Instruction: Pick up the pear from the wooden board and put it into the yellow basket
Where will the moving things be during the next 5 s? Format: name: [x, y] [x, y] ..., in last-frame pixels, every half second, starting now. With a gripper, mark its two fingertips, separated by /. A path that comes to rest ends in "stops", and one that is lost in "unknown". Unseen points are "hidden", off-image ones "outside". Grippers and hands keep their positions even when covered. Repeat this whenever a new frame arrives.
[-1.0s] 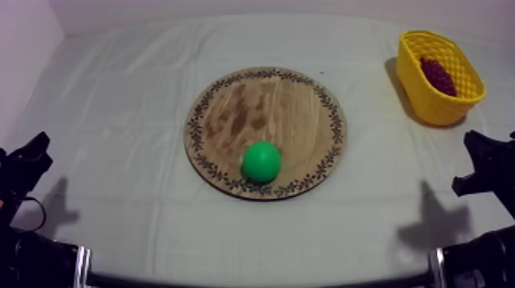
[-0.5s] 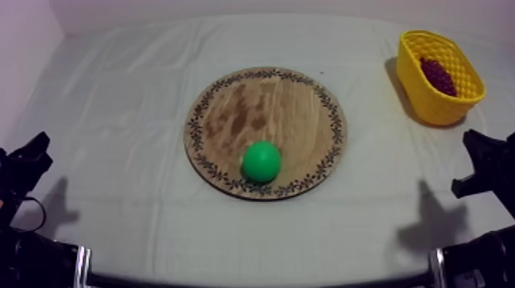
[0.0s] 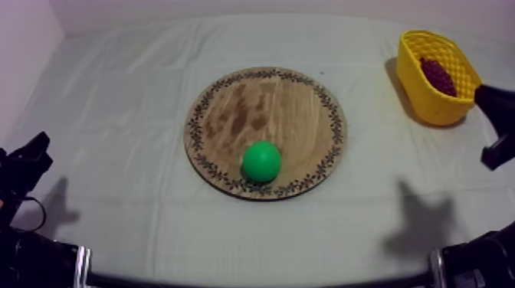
green pear: [262, 162] [262, 162] [262, 162] [262, 162] [262, 162] [262, 162] [262, 162] [262, 162] [264, 161] [269, 159] [323, 87]
robot's right gripper: [482, 94]/[482, 94] outside [331, 31]/[332, 30] [273, 84]/[274, 84] [271, 119]/[272, 118] [244, 130]/[295, 107] [236, 140]/[299, 112] [240, 159]/[295, 133] [243, 168]/[293, 142] [255, 159]/[286, 142] [293, 82]/[327, 68]

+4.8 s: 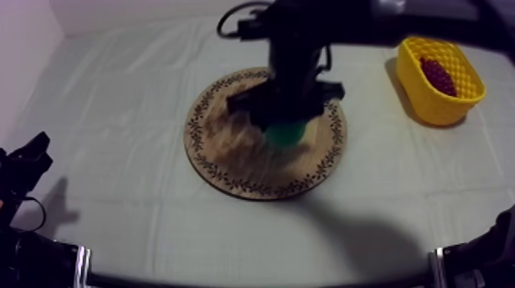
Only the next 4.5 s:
green pear: [285, 127] [379, 26] [458, 23] [455, 59] [443, 94] [440, 101] stops
robot's right gripper: [268, 128]/[301, 112] [357, 27]/[389, 18] [439, 18]/[467, 14] [446, 55]/[474, 53] [426, 61]/[461, 59] [445, 52]/[482, 50] [468, 103]/[503, 96] [472, 141]/[479, 139] stops

